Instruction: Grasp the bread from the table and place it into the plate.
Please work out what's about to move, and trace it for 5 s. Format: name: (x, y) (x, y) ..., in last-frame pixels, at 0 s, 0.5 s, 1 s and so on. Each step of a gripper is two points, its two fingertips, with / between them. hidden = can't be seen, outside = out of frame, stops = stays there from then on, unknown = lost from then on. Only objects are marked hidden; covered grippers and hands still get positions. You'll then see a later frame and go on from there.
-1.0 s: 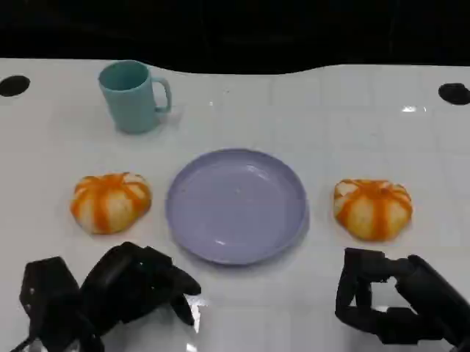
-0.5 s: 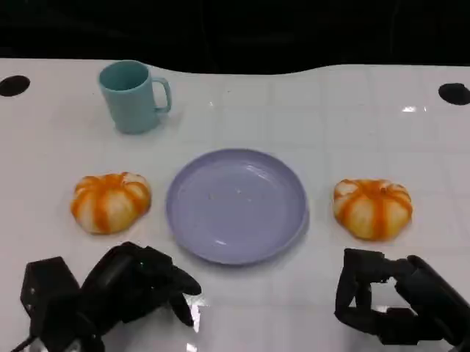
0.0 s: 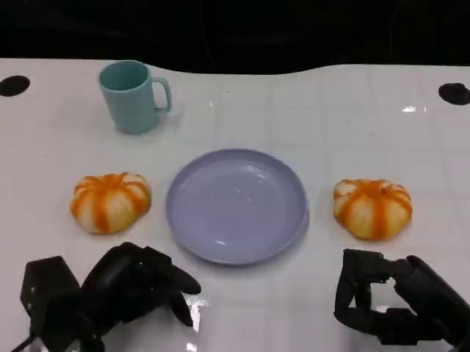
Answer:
orange-striped bread roll: (373, 210) (373, 210) (373, 210) (373, 210) (373, 210) (373, 209) (374, 206) (378, 204) (382, 195) (373, 184) (340, 153)
right gripper: (336, 313)/(338, 311) (344, 288)/(325, 263) (359, 260)/(337, 185) (370, 241)/(347, 158) (366, 242)/(342, 164) (365, 242)/(344, 171) (361, 234)/(345, 173) (352, 216)/(342, 184) (352, 197)/(350, 191) (350, 186)/(345, 180) (324, 163)/(319, 155)

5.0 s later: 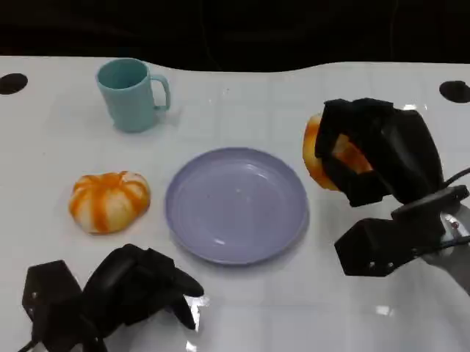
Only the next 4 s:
orange-striped bread roll: (340, 153) (301, 168) (258, 189) (231, 205) (214, 199) stops
right gripper: (324, 163)/(319, 155) (287, 175)/(282, 169) (246, 193)/(242, 189) (225, 213)/(201, 194) (239, 219)/(207, 150) (280, 244)/(250, 180) (318, 267)/(298, 231) (337, 289)/(332, 280) (341, 309)/(340, 304)

